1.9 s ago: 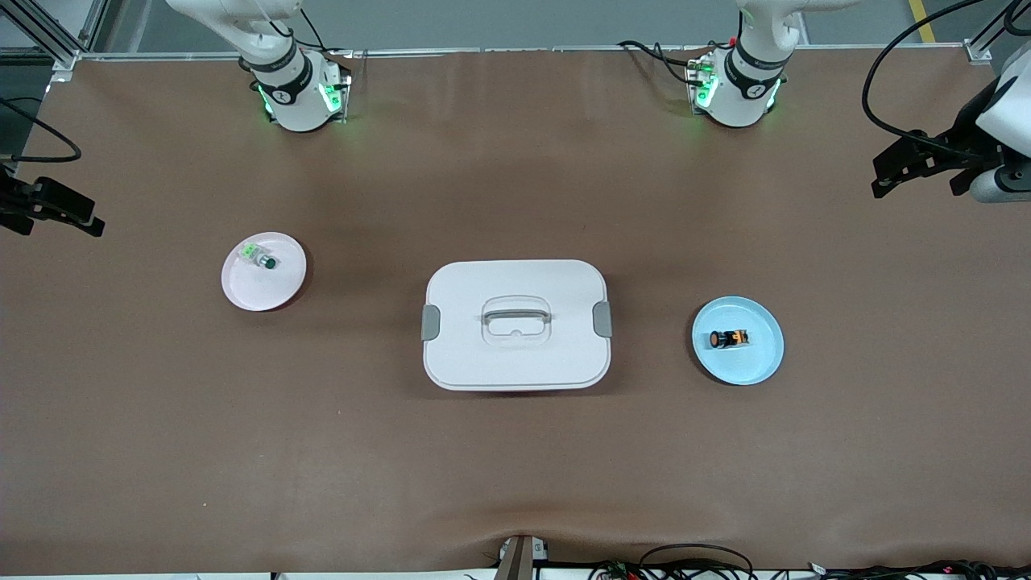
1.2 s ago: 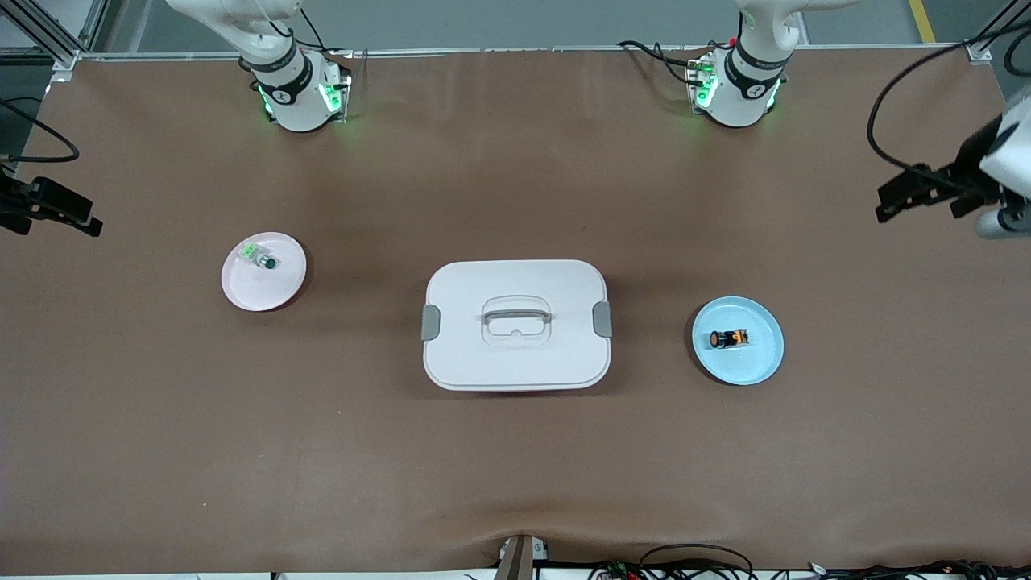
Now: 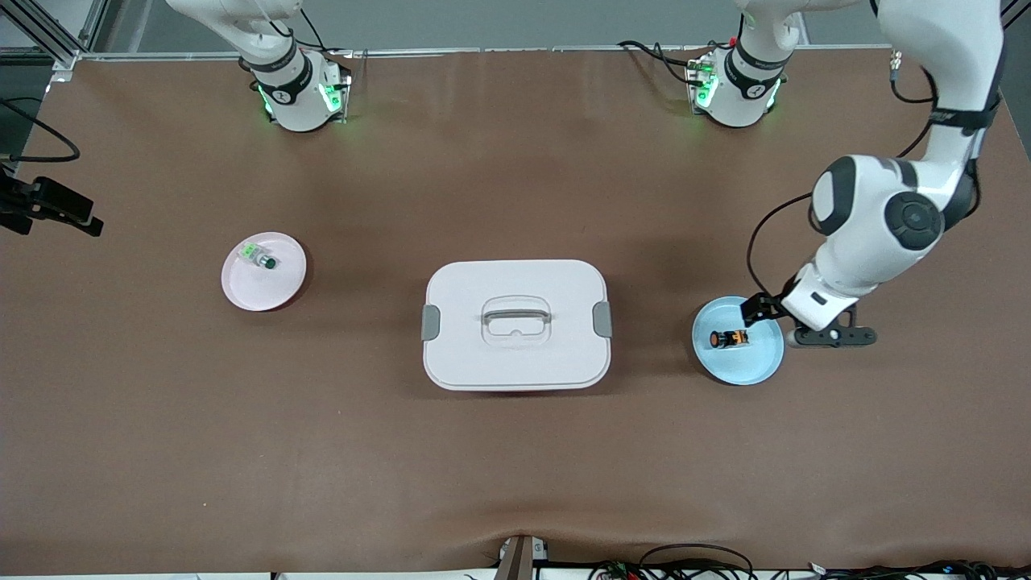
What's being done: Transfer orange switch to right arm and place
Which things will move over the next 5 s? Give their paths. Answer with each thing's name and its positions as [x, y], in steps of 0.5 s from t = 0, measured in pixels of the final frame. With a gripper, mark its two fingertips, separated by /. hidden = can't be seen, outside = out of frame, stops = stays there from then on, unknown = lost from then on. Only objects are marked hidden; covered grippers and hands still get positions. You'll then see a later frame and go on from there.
orange and black switch: [728, 338] [728, 338] [728, 338] [728, 338] [728, 338] [733, 341] [646, 318] [559, 295] [474, 270] [416, 243] [403, 238]
robot's left gripper: [749, 323]/[796, 322] [721, 330]/[762, 329] [715, 333]/[754, 332] [711, 338]/[750, 336] [714, 341]/[742, 339] [721, 352]/[752, 350] [677, 341]/[709, 330] [558, 309]/[585, 286] [459, 283]/[476, 252] [398, 261]/[404, 226] [397, 260]/[398, 224]
robot's right gripper: [32, 228]/[98, 230] [32, 228]/[98, 230] [31, 228]/[97, 230] [31, 229]/[97, 230] [31, 229]/[96, 230] [29, 230]/[95, 232] [26, 230]/[92, 232] [27, 231]/[93, 233] [98, 240]/[144, 240] [239, 245]/[270, 239] [299, 234]/[338, 216]

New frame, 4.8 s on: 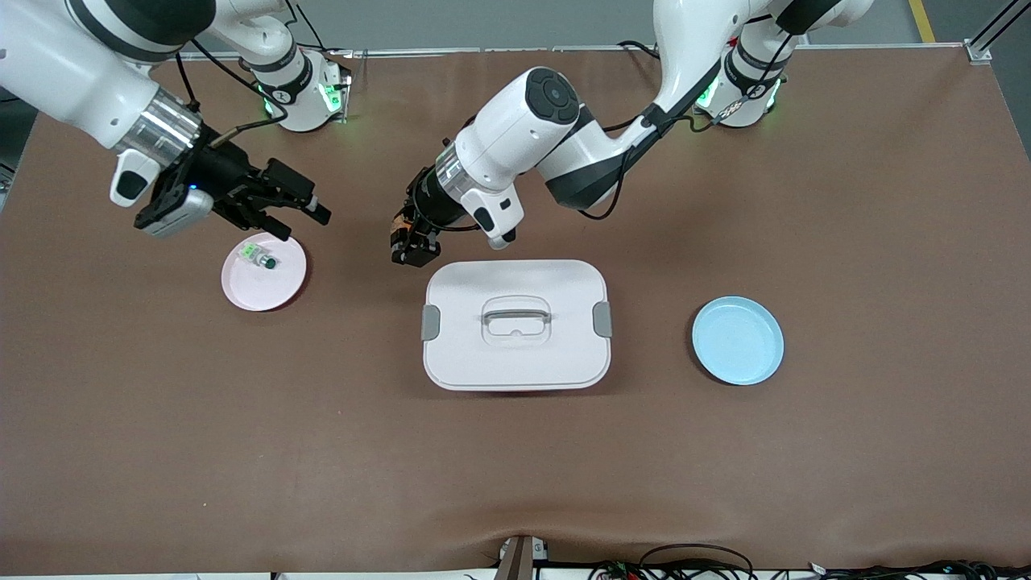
orange and black switch: [403, 237] [403, 240] [403, 240] [403, 240] [403, 242] [401, 253] [402, 256] [390, 258] [336, 261] [268, 268] [237, 274]
robot's left gripper: [396, 259]/[398, 223] [397, 262]/[398, 226] [397, 262]/[398, 226] [396, 262]/[397, 226] [397, 263]/[398, 227] [400, 271]/[401, 230] [414, 286]/[418, 238] [521, 347]/[536, 299] [617, 357]/[659, 326] [749, 335]/[808, 321] [813, 274]/[883, 270]
robot's right gripper: [289, 236]/[327, 221] [329, 240]/[366, 222] [367, 255]/[402, 241] [374, 253]/[409, 241] [391, 251]/[421, 240] [403, 251]/[420, 244] [402, 256]/[418, 250] [396, 257]/[413, 247] [327, 263]/[344, 248] [256, 276]/[269, 258] [221, 288]/[231, 270]

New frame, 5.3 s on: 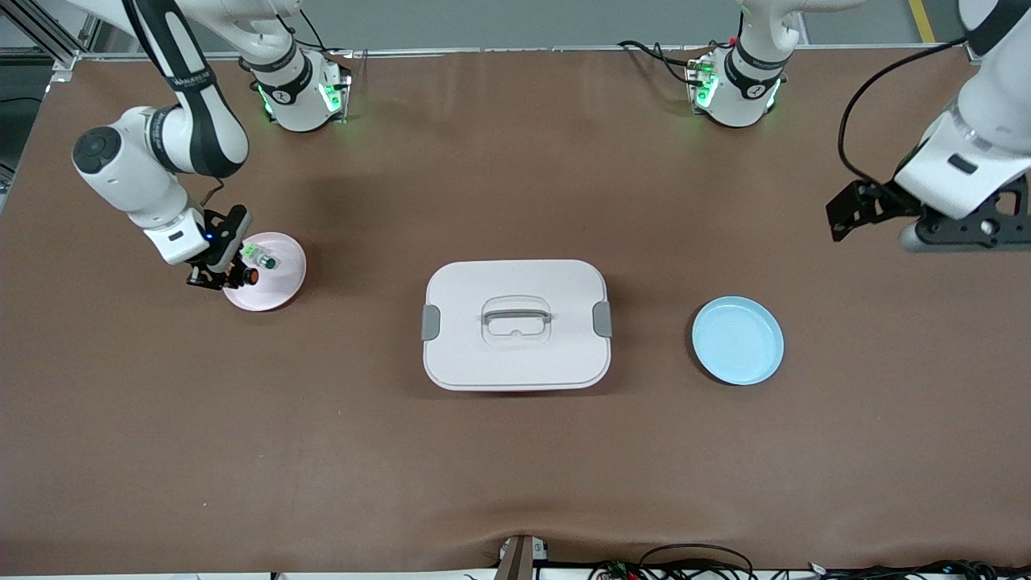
orange and black switch: [240, 275] [254, 284] [263, 285] stops
robot's left gripper: [837, 235]/[909, 234] [838, 211]/[909, 210] [832, 211]/[904, 210] [832, 211]/[903, 210] [832, 210]/[904, 210] [834, 208]/[906, 208] [835, 209]/[907, 208] [835, 214]/[907, 213] [835, 217]/[907, 217] stops
robot's right gripper: [233, 287]/[241, 270] [247, 294]/[254, 278] [256, 294]/[262, 278] [265, 294]/[270, 279] [257, 304]/[271, 271] [246, 307]/[260, 267] [233, 293]/[255, 253] [162, 266]/[201, 229] [128, 238]/[184, 220] [59, 219]/[125, 216] [44, 218]/[109, 216]

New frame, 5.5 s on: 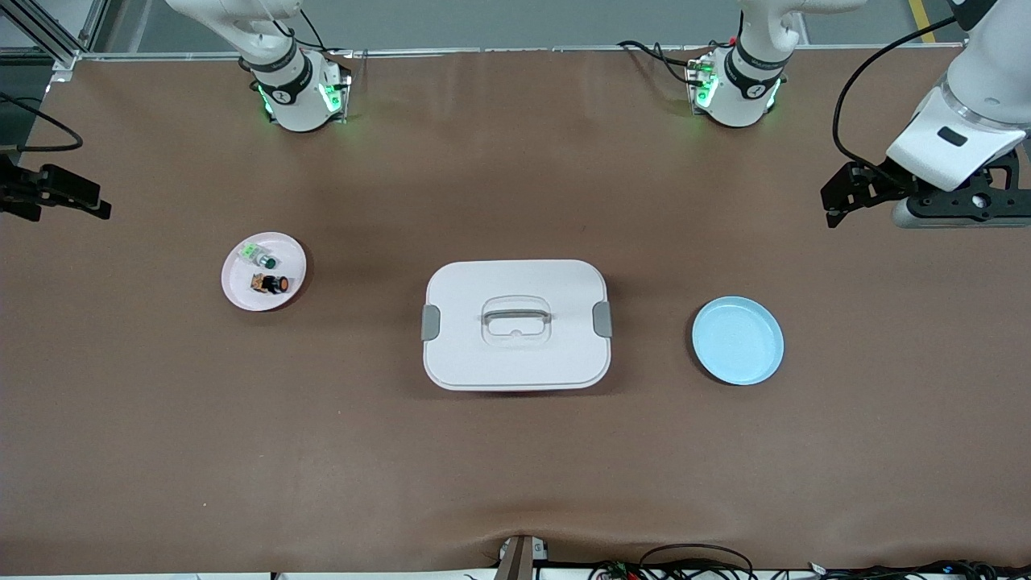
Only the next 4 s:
robot's left gripper: [832, 223]/[904, 223] [838, 219]/[911, 219] [851, 202]/[921, 204] [853, 192]/[925, 194] stops
robot's right gripper: [42, 215]/[106, 213] [23, 208]/[89, 206] [19, 202]/[84, 201] [11, 200]/[77, 200] outside/[63, 197] outside/[62, 197] outside/[52, 195] stops

